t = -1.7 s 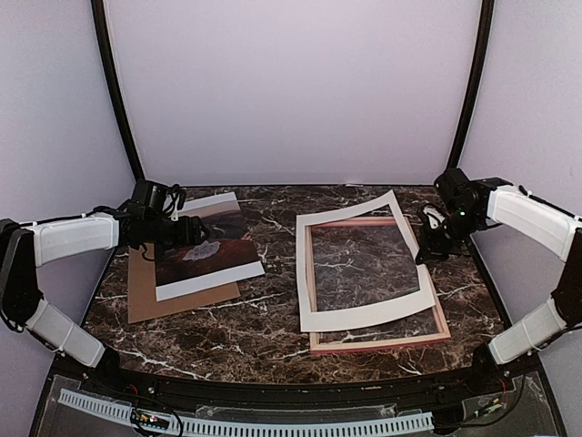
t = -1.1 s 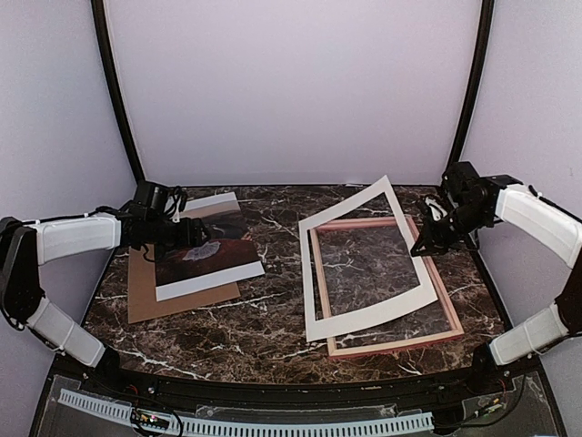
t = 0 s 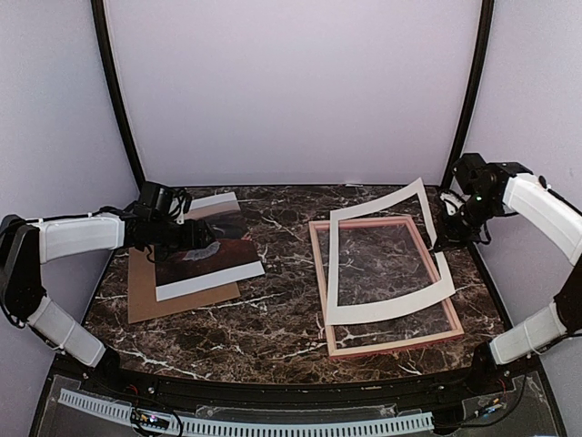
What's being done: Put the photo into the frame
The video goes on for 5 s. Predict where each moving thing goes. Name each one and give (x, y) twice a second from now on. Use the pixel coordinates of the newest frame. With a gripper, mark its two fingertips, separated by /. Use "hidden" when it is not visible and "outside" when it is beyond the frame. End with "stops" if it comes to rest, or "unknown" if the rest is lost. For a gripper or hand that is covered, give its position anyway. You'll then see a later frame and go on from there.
white mat border: (385, 259) (382, 267) (386, 268) (387, 268) (383, 267) (374, 266) (361, 267) (347, 268) stops
pink wooden picture frame: (377, 281) (377, 281) (377, 281) (377, 281) (376, 281) (371, 280) (358, 277) (344, 274) stops
robot's left gripper: (192, 243)/(215, 239) (209, 238)/(232, 236) (258, 249)/(282, 250) (298, 258)/(321, 259) (311, 263)/(327, 264) (304, 259)/(314, 260) (277, 255)/(289, 255) (271, 252)/(294, 252) (265, 229)/(291, 229) (256, 224)/(283, 224) (255, 224)/(282, 225)
robot's right gripper: (435, 249)/(436, 249) (433, 270)/(434, 270) (436, 270)/(436, 270) (432, 270)/(433, 270) (431, 267)/(432, 267) (424, 266)/(425, 266) (408, 268)/(409, 268) (398, 269)/(399, 269) (396, 270)/(397, 270) (401, 269)/(402, 269) (401, 262)/(402, 262)

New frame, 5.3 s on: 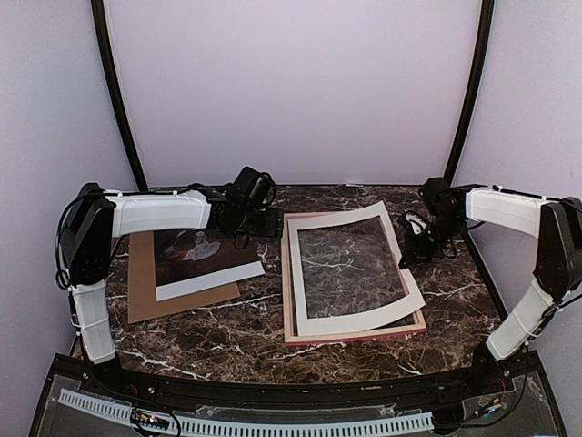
white mat border: (348, 268) (346, 269) (345, 269) (344, 271) (344, 272) (344, 272) (352, 272) (361, 271) stops
pink wooden picture frame: (344, 274) (344, 274) (344, 274) (344, 274) (344, 274) (344, 274) (352, 274) (361, 273) stops
robot's left gripper: (255, 224)/(282, 226) (253, 227)/(280, 229) (253, 228)/(280, 230) (253, 228)/(279, 230) (250, 230)/(277, 233) (222, 228)/(251, 231) (182, 231)/(210, 229) (146, 254)/(171, 245) (147, 262)/(171, 251) (150, 263)/(172, 252) (156, 264)/(172, 254)
robot's right gripper: (401, 266)/(401, 266) (400, 271)/(401, 271) (397, 272)/(399, 272) (393, 273)/(398, 275) (393, 274)/(408, 276) (399, 266)/(415, 267) (406, 268)/(414, 269) (404, 255)/(420, 255) (307, 235)/(324, 235) (257, 258)/(273, 259) (251, 260)/(265, 263)

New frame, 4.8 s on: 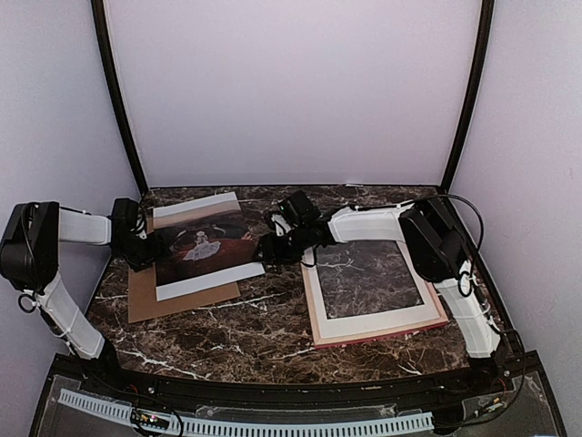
photo print: (202, 244) (205, 245) (206, 245) (206, 246) (206, 246) (209, 245) (270, 210) (346, 183) (337, 229) (295, 247) (285, 252)
robot's left gripper: (153, 264)/(172, 254) (168, 266)/(182, 256) (178, 268)/(192, 259) (184, 269)/(197, 260) (185, 270)/(198, 261) (186, 272)/(199, 263) (188, 250)/(204, 241) (209, 242)/(227, 234) (228, 233)/(244, 220) (242, 255)/(257, 237) (247, 259)/(256, 250)
robot's right gripper: (253, 260)/(269, 262) (252, 261)/(264, 267) (255, 260)/(263, 265) (261, 265)/(269, 270) (258, 267)/(266, 272) (257, 265)/(258, 266) (311, 210)/(312, 211) (364, 195)/(365, 195) (305, 270)/(306, 270) (276, 297)/(277, 296) (272, 301)/(272, 301)

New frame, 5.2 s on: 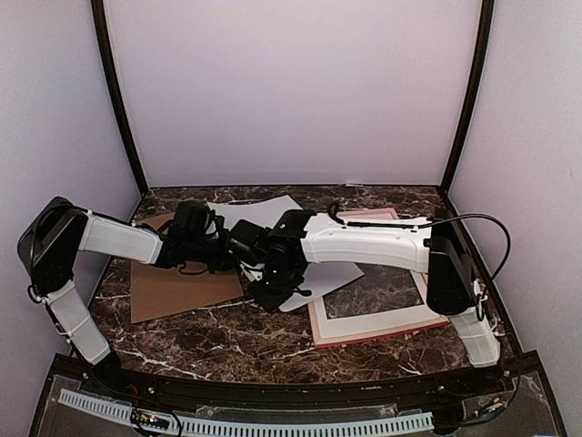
white mat border: (361, 271) (361, 271) (361, 271) (361, 271) (361, 271) (361, 271) (359, 271) (345, 273) (330, 276) stops
pink wooden picture frame: (361, 273) (361, 273) (361, 273) (361, 273) (361, 273) (361, 273) (359, 272) (345, 275) (330, 278) stops
photo print: (286, 252) (285, 251) (285, 249) (285, 248) (285, 248) (285, 248) (284, 247) (282, 237) (281, 223) (303, 214) (363, 222)
robot's left gripper: (247, 258)/(252, 252) (248, 255)/(248, 254) (251, 244)/(251, 244) (249, 241)/(250, 240) (248, 243)/(249, 243) (249, 241)/(249, 241) (249, 240)/(249, 240) (247, 236)/(247, 236) (254, 211)/(255, 211) (296, 178)/(296, 178) (338, 197)/(339, 197)
robot's right gripper: (271, 302)/(272, 302) (266, 308)/(278, 299) (314, 291)/(338, 278) (397, 254)/(420, 253) (420, 252)/(439, 256) (412, 261)/(427, 264) (414, 265)/(421, 267) (404, 268)/(409, 270) (386, 274)/(393, 275) (389, 244)/(404, 249) (439, 225)/(453, 233)

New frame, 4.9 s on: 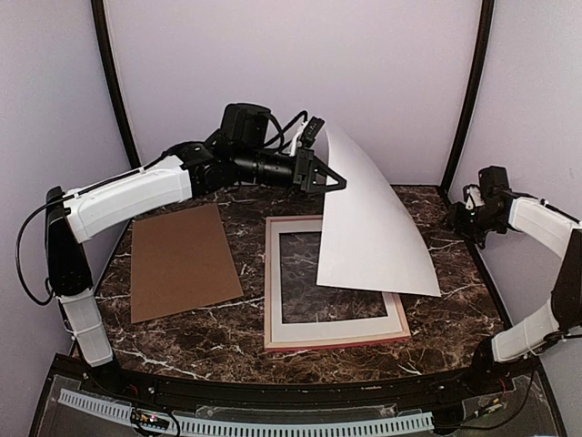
photo print: (366, 214) (342, 274) (337, 274) (332, 274) (330, 274) stops
robot's left gripper: (342, 185)/(343, 185) (300, 268)/(301, 268) (295, 270)/(296, 270) (290, 270)/(290, 270) (287, 270)/(288, 269) (287, 269)/(287, 269) (284, 270)/(286, 270) (278, 273)/(288, 269) (275, 275)/(288, 270) stops
robot's right gripper: (438, 225)/(453, 233) (435, 235)/(449, 243) (427, 249)/(442, 257) (419, 252)/(437, 261) (413, 255)/(433, 264) (409, 254)/(431, 263) (408, 254)/(430, 263) (406, 255)/(428, 263) (405, 256)/(427, 264) stops

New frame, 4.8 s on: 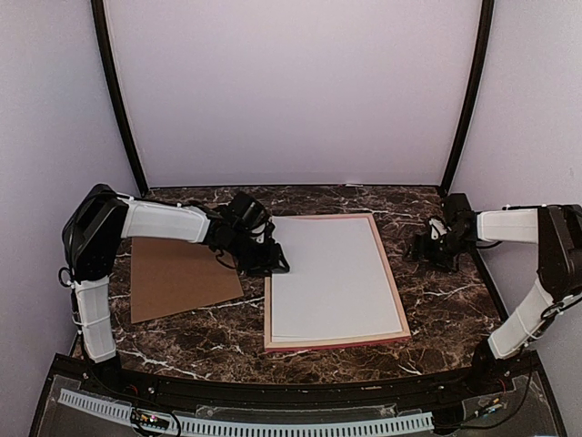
pink wooden picture frame: (328, 279) (328, 279) (328, 279) (328, 279) (328, 279) (341, 275) (350, 272) stops
photo print: (327, 276) (328, 278) (328, 278) (328, 278) (328, 278) (341, 274) (350, 270) stops
robot's left gripper: (273, 274)/(288, 269) (265, 265)/(282, 261) (223, 239)/(251, 239) (169, 243)/(201, 238) (156, 251)/(186, 243) (137, 254)/(165, 242) (132, 261)/(158, 249) (127, 260)/(152, 247) (123, 265)/(147, 252) (126, 267)/(148, 254) (130, 270)/(151, 256)
robot's right gripper: (403, 258)/(425, 266) (402, 258)/(425, 266) (389, 259)/(412, 265) (381, 270)/(398, 272) (384, 273)/(392, 274) (394, 270)/(399, 271) (403, 263)/(421, 265) (348, 239)/(372, 238) (256, 267)/(279, 262) (231, 280)/(253, 278) (225, 281)/(246, 281)

